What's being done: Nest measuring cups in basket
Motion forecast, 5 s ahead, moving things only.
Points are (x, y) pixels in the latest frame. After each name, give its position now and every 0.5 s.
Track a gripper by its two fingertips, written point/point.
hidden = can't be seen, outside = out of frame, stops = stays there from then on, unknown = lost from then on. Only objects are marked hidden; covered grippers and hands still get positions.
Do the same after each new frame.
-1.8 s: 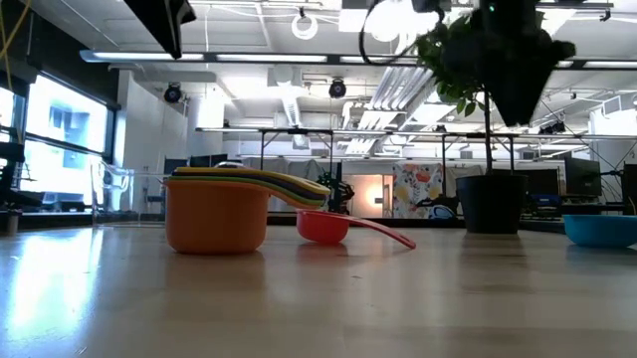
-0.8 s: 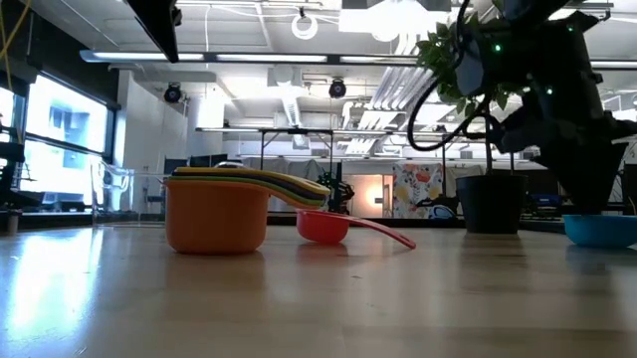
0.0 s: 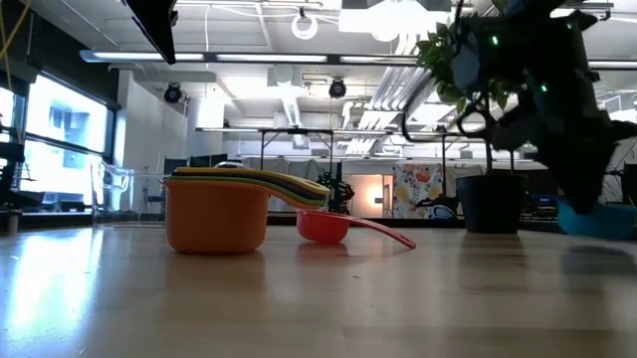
teal measuring cup: (598, 219) (460, 108) (372, 36) hidden (266, 2) (249, 26) (236, 48) (236, 103) (248, 137) (251, 152) (249, 182)
robot's left gripper: (172, 64)/(171, 61) (148, 52)/(147, 48) (136, 36)/(134, 31) (134, 34)/(132, 28) (134, 34)/(132, 28) (135, 33)/(134, 28) (135, 34)/(136, 29) (138, 36)/(140, 32) (138, 36)/(140, 32) (132, 52)/(133, 49) (126, 65)/(128, 62)
robot's right gripper: (582, 214)/(583, 214) (441, 96)/(441, 96) (362, 18)/(362, 18) outside outside outside (226, 22)/(226, 22) (221, 80)/(221, 80) (233, 120)/(233, 120) (234, 127)/(234, 127) (225, 118)/(232, 128)

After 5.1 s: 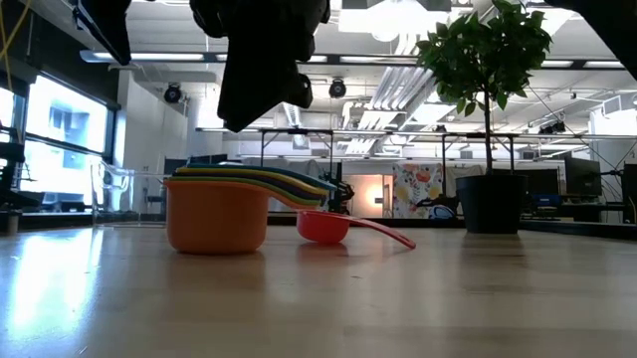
robot's right gripper: (227, 119)/(234, 129) (295, 142)/(302, 147) (319, 186)/(327, 188) (318, 190)/(327, 195) (320, 180)/(330, 185) (347, 176)/(354, 177) (361, 173)/(365, 173) (358, 147)/(361, 148) (363, 148)/(365, 148) (377, 148)/(377, 149) (373, 108)/(375, 111)

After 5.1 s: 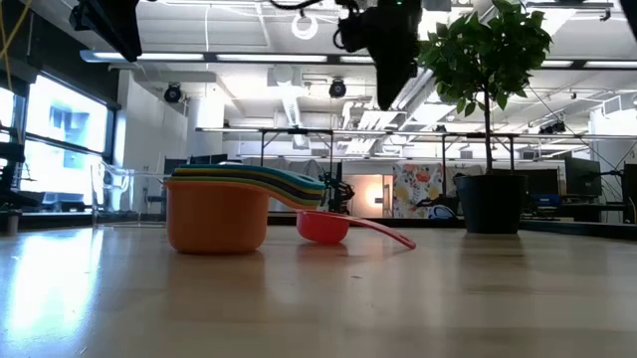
red measuring cup: (340, 228) (340, 228) (340, 228) (340, 228) (341, 228) (343, 226) (328, 180) (279, 89) (247, 69) (241, 115) (247, 138)
robot's right gripper: (381, 107)/(383, 110) (390, 111)/(394, 118) (350, 108)/(353, 116) (328, 153)/(332, 158) (329, 200)/(333, 203) (333, 228)/(336, 229) (320, 204)/(320, 204) (273, 101)/(274, 101) (241, 81)/(242, 81) (239, 147)/(239, 147) (246, 156)/(246, 156)

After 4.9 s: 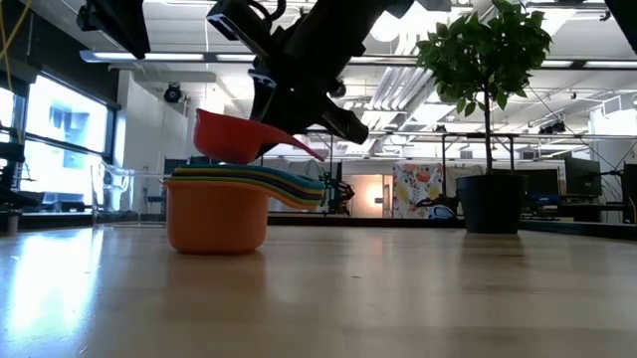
red measuring cup: (246, 137) (250, 139) (246, 180) stops
robot's left gripper: (143, 59)/(147, 54) (143, 58)/(147, 54) (143, 58)/(147, 54) (141, 56)/(142, 51) (139, 51)/(138, 46) (140, 50)/(138, 44) (164, 37)/(163, 30) stops
robot's right gripper: (245, 156)/(245, 156) (249, 158)/(249, 158) (239, 151)/(251, 160) (244, 137)/(258, 149) (373, 145)/(392, 153) (623, 150)/outside outside outside outside outside outside

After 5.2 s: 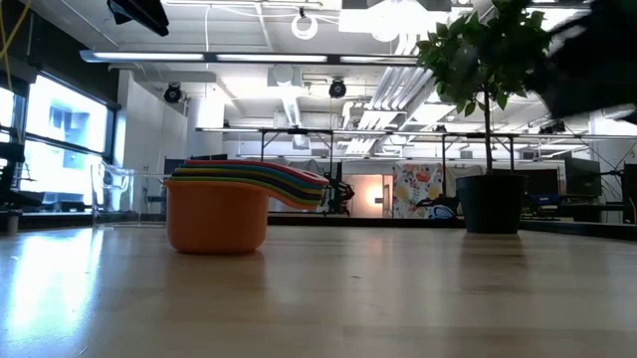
small dark blue measuring cup: hidden (490, 130) (336, 91) (244, 25) (245, 75) (247, 125) (255, 145) (253, 143) (248, 160) (244, 173) (243, 173)
robot's left gripper: (166, 35)/(166, 28) (166, 36)/(166, 28) (140, 36)/(141, 26) (120, 45)/(120, 37) (122, 45)/(122, 37) (126, 47)/(127, 40) stops
robot's right gripper: outside (457, 133)/(457, 133) (323, 88)/(323, 88) (235, 17)/(235, 17) (207, 41)/(207, 41) (221, 110)/(221, 110) (224, 128)/(225, 129) (223, 127)/(224, 129) (219, 124)/(226, 132) (245, 110)/(253, 117) (296, 163)/(306, 167)

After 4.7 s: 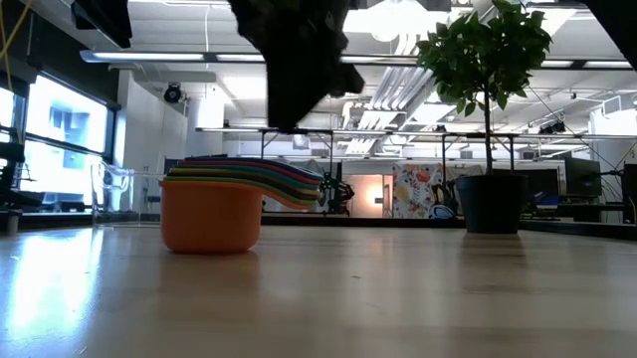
robot's left gripper: (126, 47)/(127, 40) (126, 47)/(127, 40) (127, 47)/(127, 40) (128, 47)/(126, 40) (129, 47)/(125, 40) (128, 47)/(127, 40) (145, 46)/(147, 39) (164, 36)/(167, 28) (169, 45)/(175, 38) (191, 59)/(197, 52) (222, 66)/(229, 58)
robot's right gripper: (273, 127)/(282, 132) (296, 177)/(306, 181) (289, 176)/(301, 181) (299, 156)/(311, 160) (329, 100)/(339, 102) (365, 63)/(371, 64) (436, 57)/(440, 60) (470, 78)/(473, 82) (491, 93)/(488, 102) (512, 108)/(505, 117) (517, 111)/(510, 120)

